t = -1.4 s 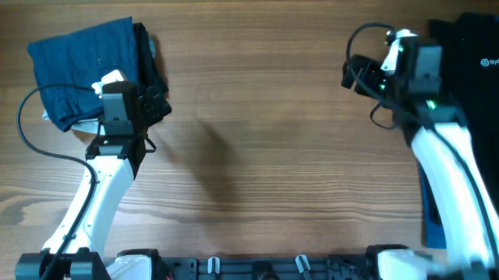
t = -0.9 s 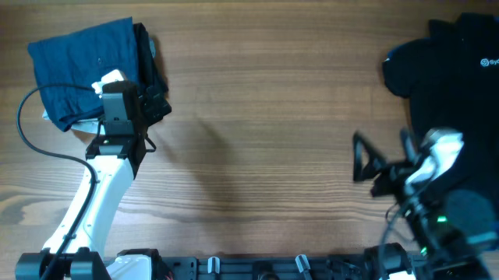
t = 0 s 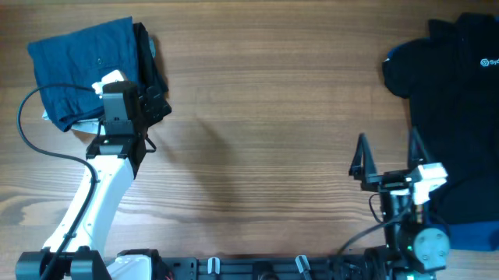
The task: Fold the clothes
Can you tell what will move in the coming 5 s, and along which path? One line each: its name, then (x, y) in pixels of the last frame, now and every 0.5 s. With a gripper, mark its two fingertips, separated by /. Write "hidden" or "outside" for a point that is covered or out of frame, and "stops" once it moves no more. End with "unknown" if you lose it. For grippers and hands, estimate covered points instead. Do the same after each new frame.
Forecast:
robot's left gripper: (122, 112)/(156, 94) (122, 112)/(156, 94) (122, 112)/(156, 94) (122, 113)/(156, 95) (109, 149)/(145, 131) (120, 154)/(155, 144) (123, 153)/(158, 144) (123, 150)/(165, 148) (114, 151)/(157, 147) stops
robot's right gripper: (364, 135)/(410, 129) (345, 145)/(387, 141) stops

